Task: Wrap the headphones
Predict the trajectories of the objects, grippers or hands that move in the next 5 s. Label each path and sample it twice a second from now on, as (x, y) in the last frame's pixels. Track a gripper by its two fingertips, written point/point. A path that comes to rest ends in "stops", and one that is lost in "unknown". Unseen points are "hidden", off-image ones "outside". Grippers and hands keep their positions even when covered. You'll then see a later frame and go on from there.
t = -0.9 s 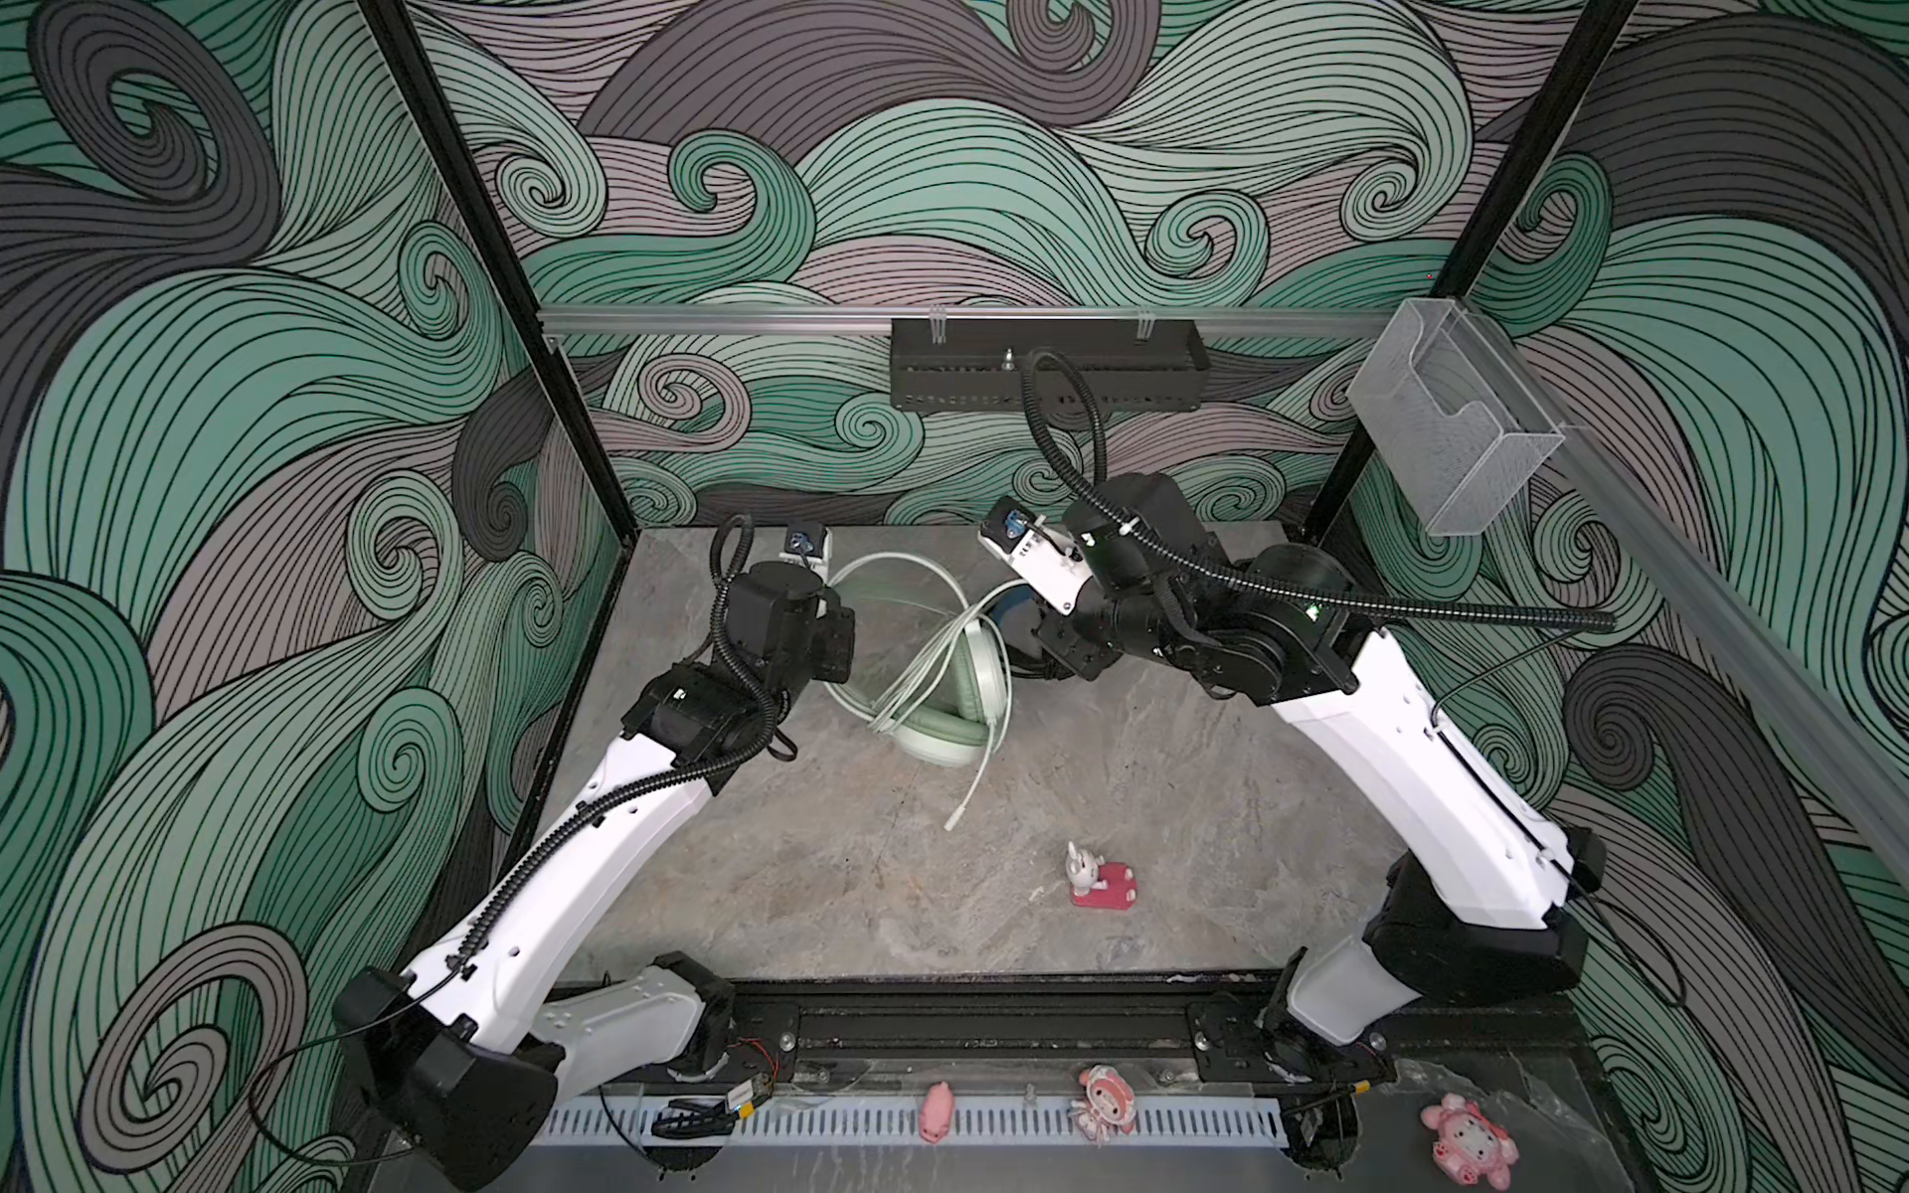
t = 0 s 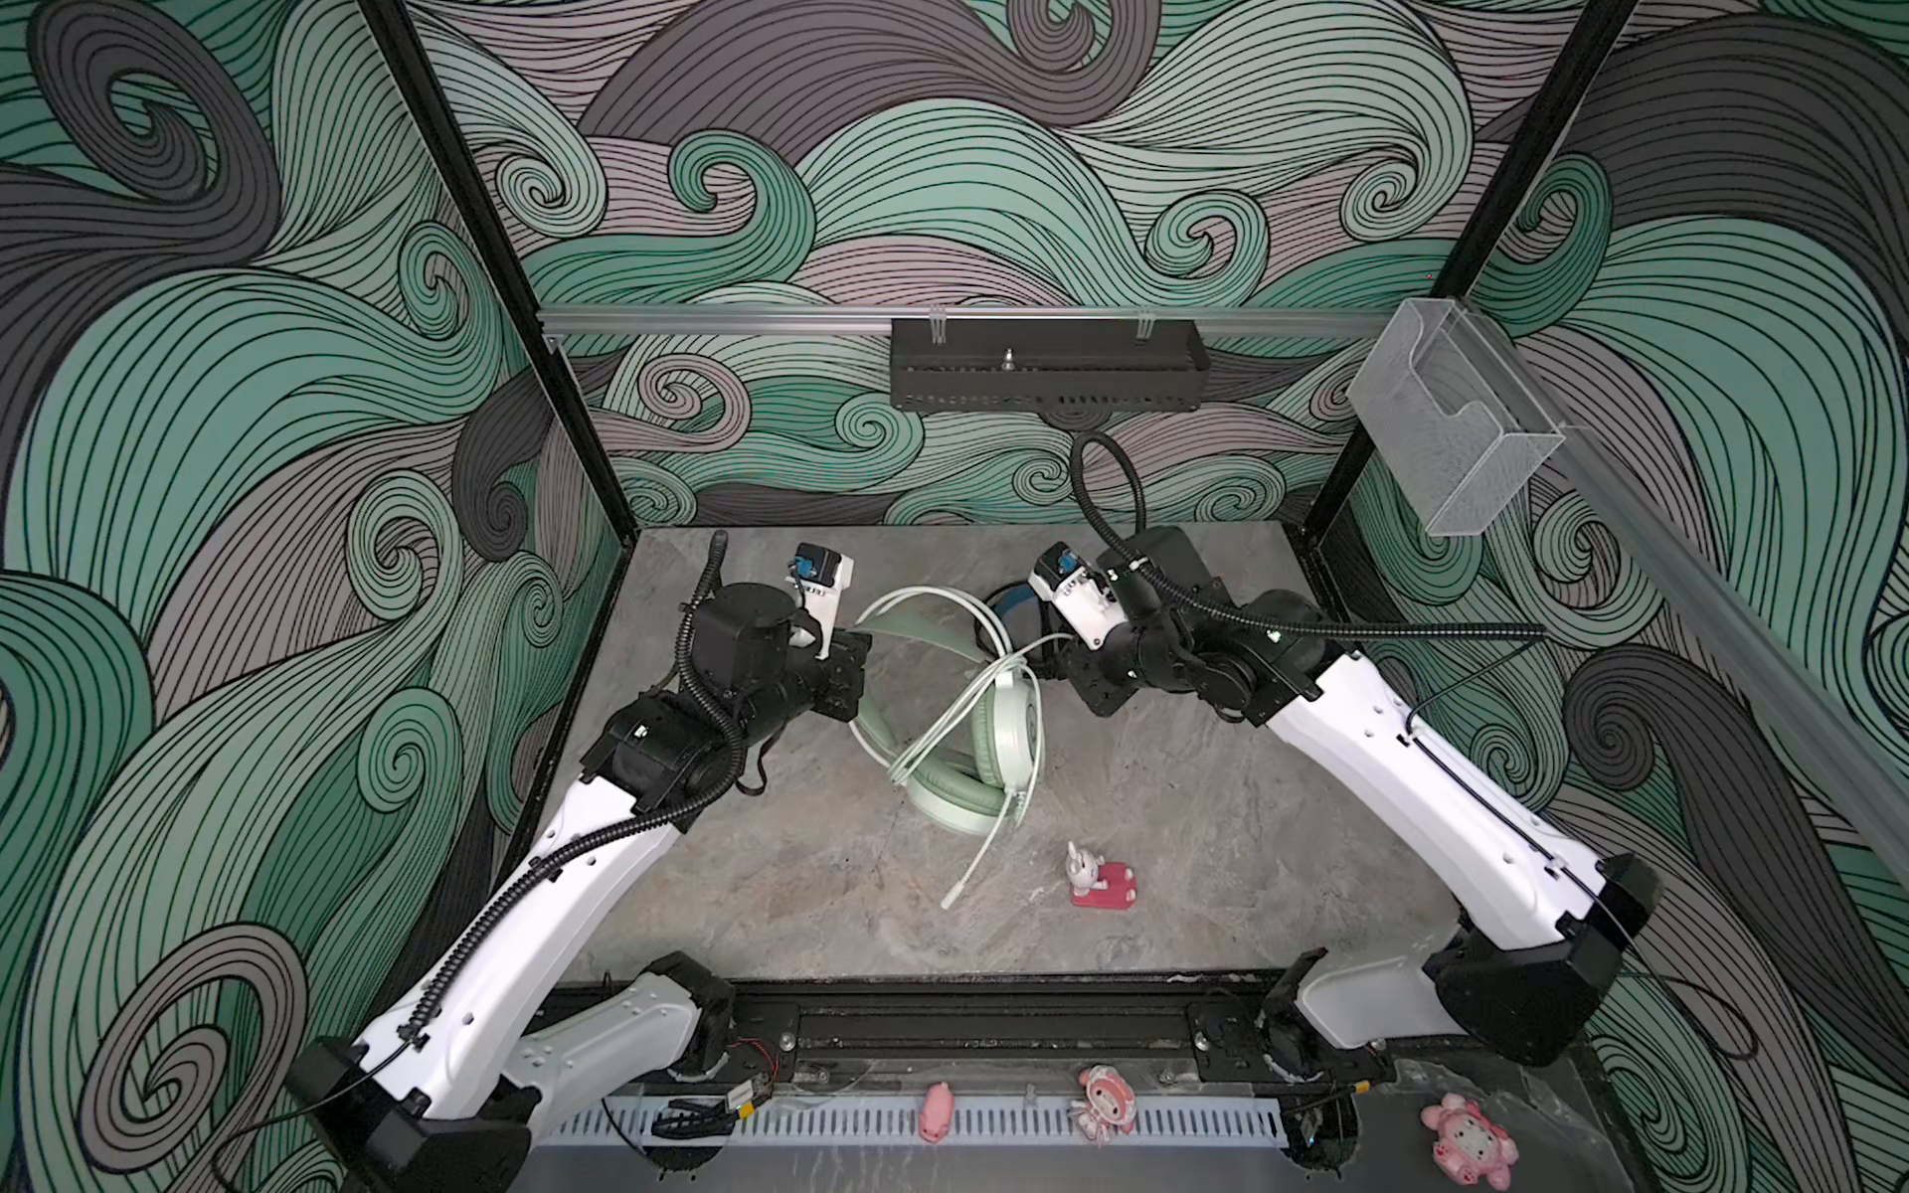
mint green headphones: (951, 719) (948, 717) (929, 705) (910, 684) (895, 661) (880, 638) stops
robot's left gripper: (866, 641)/(869, 642) (866, 638)/(870, 639) (837, 649)/(840, 649) (791, 644)/(795, 644) (777, 637)/(780, 636) (794, 623)/(796, 622) (788, 648)/(815, 637) (750, 631)/(816, 609) (709, 727)/(787, 709) (688, 718)/(764, 709) (680, 704)/(752, 693)
robot's right gripper: (1064, 659)/(1069, 656) (1014, 695)/(1022, 686) (1040, 697)/(1088, 663) (1058, 676)/(1125, 639) (1071, 677)/(1142, 644) (1078, 668)/(1151, 636) (1082, 666)/(1157, 633) (1144, 646)/(1232, 634) (1207, 711)/(1286, 727) (1192, 692)/(1265, 699) (1184, 687)/(1254, 690)

